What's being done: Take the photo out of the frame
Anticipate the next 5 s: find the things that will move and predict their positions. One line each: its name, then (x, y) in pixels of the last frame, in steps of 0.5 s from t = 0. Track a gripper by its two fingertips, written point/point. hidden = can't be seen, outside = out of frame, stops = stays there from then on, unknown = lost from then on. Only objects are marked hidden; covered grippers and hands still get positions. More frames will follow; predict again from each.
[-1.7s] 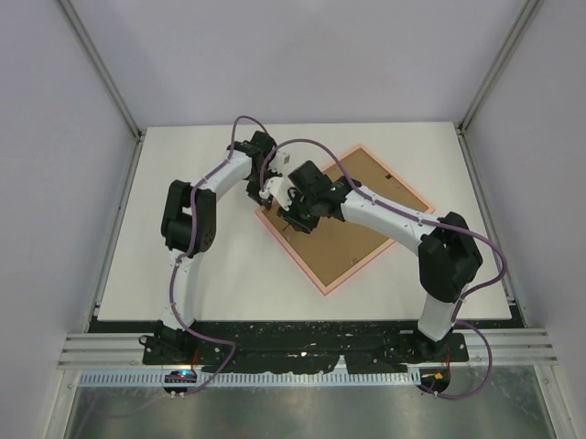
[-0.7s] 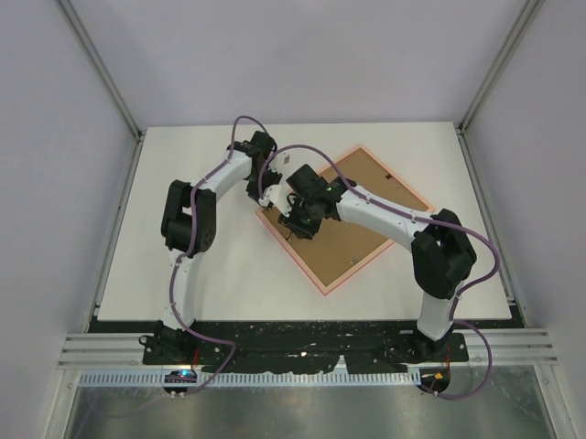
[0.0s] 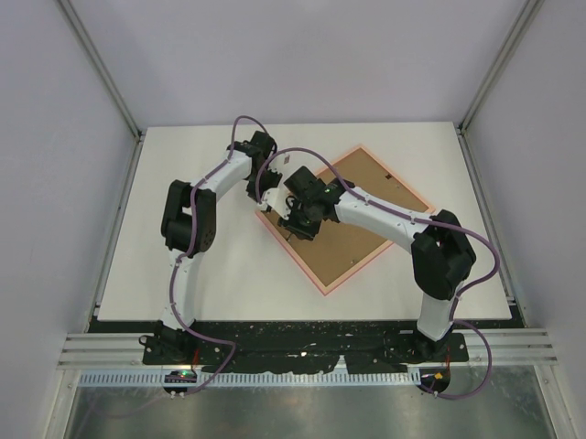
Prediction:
pink picture frame with photo: (344, 215) (344, 216) (343, 217) (342, 218) (341, 219) (335, 215) (324, 207) (317, 204) stops
red-handled screwdriver: (298, 229) (326, 220) (354, 212) (383, 204) (401, 242) (401, 247) (387, 211) (383, 200) (399, 204) (427, 222) (425, 221)
robot's left gripper: (264, 206)/(269, 207) (264, 206)/(269, 207) (264, 206)/(269, 207) (263, 211)/(268, 213) (264, 220)/(269, 221) (260, 227)/(265, 227) (256, 235)/(261, 235) (252, 240)/(256, 240) stops
robot's right gripper: (301, 237)/(303, 230) (305, 238)/(307, 231) (316, 229)/(318, 223) (380, 213)/(386, 207) (402, 256)/(407, 250) (403, 259)/(408, 253) (387, 220)/(392, 215) (379, 212)/(384, 208) (402, 215)/(407, 210) (433, 239)/(437, 235) (419, 228)/(424, 226)

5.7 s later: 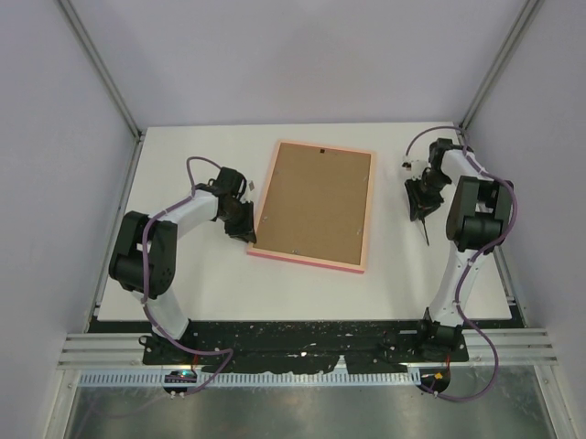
robot's left gripper: (251, 240)/(254, 240) (251, 240)/(254, 240) (251, 240)/(254, 240) (246, 224)/(260, 223) (247, 188)/(265, 192) (283, 186)/(300, 195) (319, 197)/(336, 205) (341, 221)/(357, 232) (331, 247)/(343, 264) (338, 256)/(344, 277) (340, 250)/(344, 272)
robot's right gripper: (412, 220)/(418, 219) (408, 217)/(418, 216) (407, 213)/(420, 211) (391, 197)/(405, 193) (364, 207)/(377, 206) (362, 213)/(370, 213) (358, 213)/(362, 214) (355, 208)/(359, 209) stops

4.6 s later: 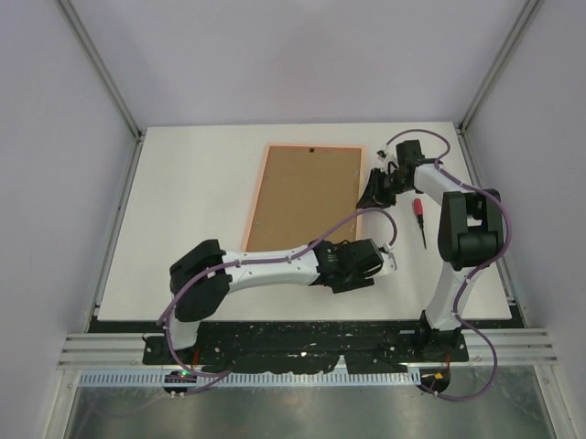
pink picture frame with photo: (306, 207) (306, 207) (306, 207) (305, 206) (304, 205) (299, 189) (290, 177) (280, 172) (272, 176) (269, 183) (268, 193)
robot's left gripper: (336, 257)/(342, 279) (340, 252)/(344, 274) (340, 256)/(343, 277) (339, 256)/(340, 273) (338, 260)/(338, 266) (331, 239)/(332, 245) (314, 219)/(317, 225) (290, 216)/(293, 223) (270, 222)/(273, 229) (261, 232)/(263, 239) (251, 249)/(252, 256)
robot's right gripper: (358, 207)/(362, 208) (358, 207)/(362, 209) (358, 208)/(362, 210) (359, 207)/(362, 208) (360, 203)/(360, 203) (372, 186)/(381, 188) (374, 186)/(383, 189) (356, 174)/(368, 177) (346, 179)/(358, 170) (345, 199)/(350, 168) (332, 188)/(328, 157)

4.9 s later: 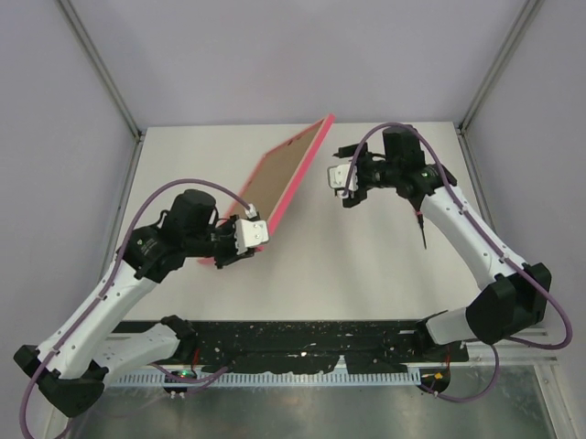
pink picture frame with photo: (268, 192) (266, 195) (265, 198) (263, 203) (260, 206) (256, 209) (253, 210) (252, 210) (259, 204) (267, 198) (275, 195)
robot's left gripper: (253, 246)/(254, 253) (243, 252)/(244, 259) (238, 262)/(238, 269) (235, 264)/(235, 272) (230, 263)/(231, 271) (224, 246)/(232, 274) (210, 212)/(228, 248) (226, 205)/(241, 244) (237, 200)/(251, 237) (234, 208)/(247, 245) (243, 204)/(251, 242)
robot's right gripper: (336, 187)/(333, 156) (314, 182)/(306, 151) (301, 188)/(288, 160) (300, 185)/(291, 167) (298, 182)/(294, 175) (302, 190)/(297, 184) (301, 190)/(297, 183) (299, 190)/(295, 183) (300, 188)/(296, 181) (299, 189)/(296, 181) (305, 192)/(302, 184)

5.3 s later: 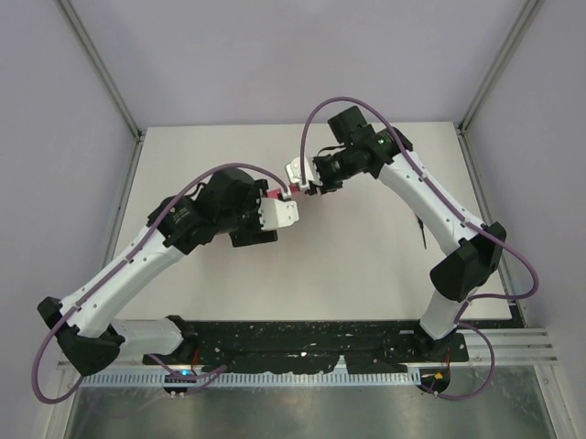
pink picture frame with photo: (280, 194) (286, 194) (291, 194) (293, 194) (287, 190) (286, 190) (288, 191) (293, 193) (300, 193) (305, 193) (310, 192)
robot's left gripper: (252, 199)/(257, 230) (253, 191)/(259, 213) (255, 211)/(256, 215) (257, 214)/(258, 220) (257, 210)/(259, 216) (257, 209)/(259, 215) (255, 203)/(261, 221) (264, 206)/(267, 221) (267, 206)/(268, 215) (264, 205)/(265, 213) (274, 202)/(275, 210)
robot's right gripper: (304, 193)/(301, 185) (307, 191)/(305, 183) (316, 203)/(311, 180) (320, 204)/(317, 182) (337, 211)/(333, 185) (338, 200)/(336, 181) (338, 191)/(336, 183) (339, 195)/(337, 186) (342, 196)/(340, 188) (344, 198)/(342, 190) (358, 197)/(358, 165)

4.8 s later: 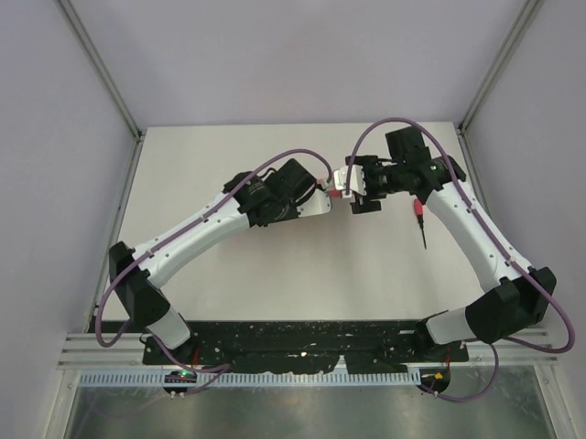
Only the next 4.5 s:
pink picture frame with photo: (308, 193) (316, 191) (319, 187) (308, 182) (286, 177) (266, 174) (272, 182) (283, 191) (298, 199) (309, 202)
robot's left gripper: (269, 203)/(270, 211) (287, 199)/(289, 207) (303, 191)/(306, 199) (291, 182)/(296, 188) (269, 168)/(275, 172) (243, 162)/(249, 163) (237, 181)/(242, 179) (244, 199)/(249, 196) (255, 214)/(261, 211) (265, 220)/(271, 217)
robot's right gripper: (350, 203)/(346, 174) (373, 189)/(384, 155) (377, 194)/(397, 162) (373, 192)/(394, 167) (371, 196)/(392, 175) (367, 201)/(387, 183) (367, 200)/(386, 182) (366, 206)/(385, 190) (368, 212)/(387, 197) (370, 214)/(391, 201)

